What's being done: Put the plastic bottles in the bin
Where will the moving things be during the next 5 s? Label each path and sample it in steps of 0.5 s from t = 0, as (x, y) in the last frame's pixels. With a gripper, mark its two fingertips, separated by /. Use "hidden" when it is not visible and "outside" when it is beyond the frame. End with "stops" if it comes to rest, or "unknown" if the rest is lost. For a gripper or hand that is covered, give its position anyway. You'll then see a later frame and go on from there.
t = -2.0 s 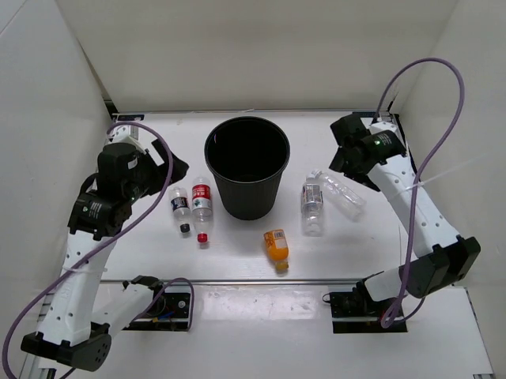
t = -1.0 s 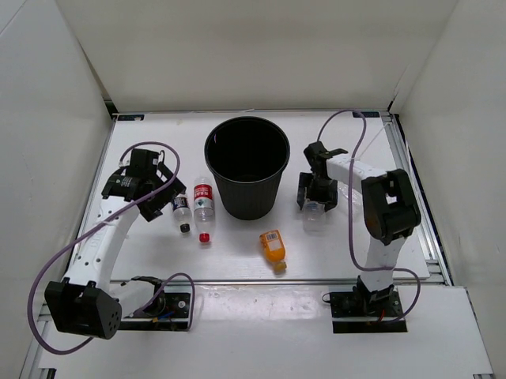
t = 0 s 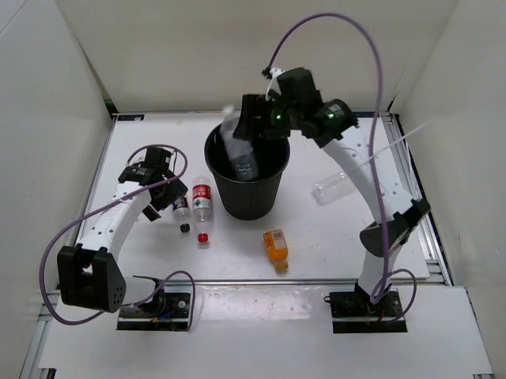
clear bottle with printed label: (239, 146) (257, 176) (251, 179) hidden (251, 178) stops
clear unlabelled bottle: (338, 186) (331, 168) (325, 154) (330, 208) (307, 257) (304, 261) (302, 265) (302, 267) (304, 266) (311, 260) (315, 128)
orange bottle: (276, 249) (273, 249) (273, 249) (276, 249) (266, 256) (263, 267) (263, 268) (265, 262) (268, 257) (273, 252) (281, 247)
robot's left gripper: (160, 215)/(181, 197) (159, 213)/(181, 195) (161, 214)/(184, 197) (156, 206)/(181, 192) (155, 208)/(179, 193) (164, 205)/(187, 189) (171, 204)/(192, 187) (174, 205)/(195, 187) (173, 206)/(194, 188) (172, 206)/(193, 188) (166, 223)/(188, 205)
robot's right gripper: (235, 133)/(261, 131) (360, 114)/(381, 138) (336, 119)/(345, 142) (323, 128)/(324, 151) (319, 128)/(326, 151) (325, 123)/(340, 142) (297, 203)/(320, 206) (287, 240)/(308, 235) (290, 258)/(310, 253) (299, 249)/(315, 247) (301, 102)/(322, 103)

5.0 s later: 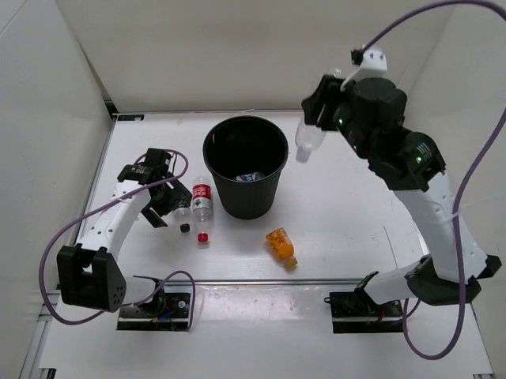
black bin: (246, 166) (246, 166) (246, 166) (246, 166) (243, 165) (232, 158) (242, 151) (250, 149) stops
clear bottle with printed label: (251, 178) (251, 178) (250, 178) (249, 178) (244, 176) (231, 165) (245, 161) (245, 156) stops
clear unlabelled bottle: (315, 122) (242, 158) (238, 160) (250, 156) (253, 157) (237, 148) (238, 141) (259, 144) (263, 145) stops
small bottle with black cap: (180, 208) (180, 208) (177, 206) (195, 178) (246, 121) hidden hidden hidden hidden hidden hidden
bottle with red label and cap: (202, 208) (202, 208) (202, 208) (202, 208) (202, 208) (194, 213) (181, 220) (170, 231) (165, 240) (168, 236) (183, 163)
orange bottle: (281, 246) (281, 246) (276, 249) (272, 252) (274, 251) (277, 249) (277, 249) (273, 251) (273, 251) (277, 249) (277, 248)
robot's left gripper: (166, 223)/(188, 205) (164, 222)/(186, 204) (170, 220)/(186, 209) (164, 163)/(179, 149) (222, 124)/(249, 115) (158, 183)/(178, 165) (177, 159)/(198, 146) (185, 155)/(209, 142) (155, 226)/(168, 202) (166, 264)/(179, 243) (166, 135)/(175, 120)
robot's right gripper: (301, 102)/(322, 103) (239, 126)/(268, 122) (283, 109)/(316, 107) (280, 130)/(313, 128) (290, 127)/(321, 130) (299, 133)/(329, 138) (297, 135)/(327, 140) (296, 140)/(326, 144) (296, 141)/(326, 145) (296, 143)/(325, 147) (298, 151)/(328, 157)

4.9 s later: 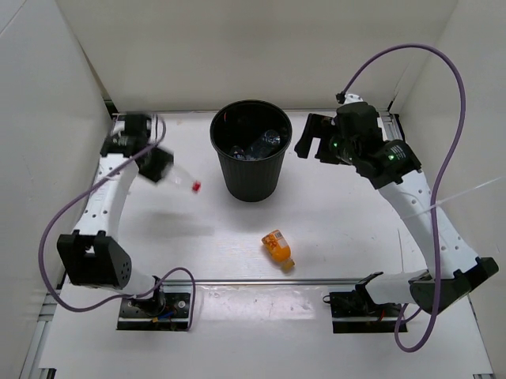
bottle with red label and cap: (168, 171) (234, 136) (237, 130) stops
orange bottle: (277, 248) (274, 250) (274, 251) (274, 252) (233, 271) (224, 279) (224, 279) (234, 276) (240, 278) (252, 276) (263, 268)
robot's left gripper: (164, 178)/(172, 164) (224, 108)/(249, 95) (153, 143)/(179, 123) (149, 213)/(172, 193) (146, 224)/(168, 203) (150, 242)/(170, 220) (138, 249)/(157, 225) (132, 244)/(153, 221) stops
robot's right gripper: (297, 147)/(327, 152) (303, 162)/(331, 169) (292, 224)/(313, 217) (269, 249)/(283, 236) (273, 232)/(273, 232) (245, 250)/(250, 235) (222, 293)/(219, 271) (213, 297)/(213, 275) (211, 291)/(215, 269) (226, 282)/(233, 258) (231, 264)/(240, 240)

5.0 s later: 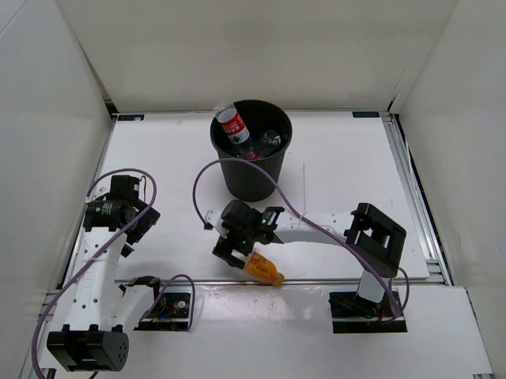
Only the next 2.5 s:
orange bottle: (263, 268) (264, 267) (264, 267) (263, 268) (252, 210) (253, 166)
robot's right gripper: (231, 264)/(239, 240) (232, 251)/(244, 226) (254, 271)/(268, 247) (259, 276)/(268, 262) (238, 121)/(257, 108) (249, 127)/(279, 115)

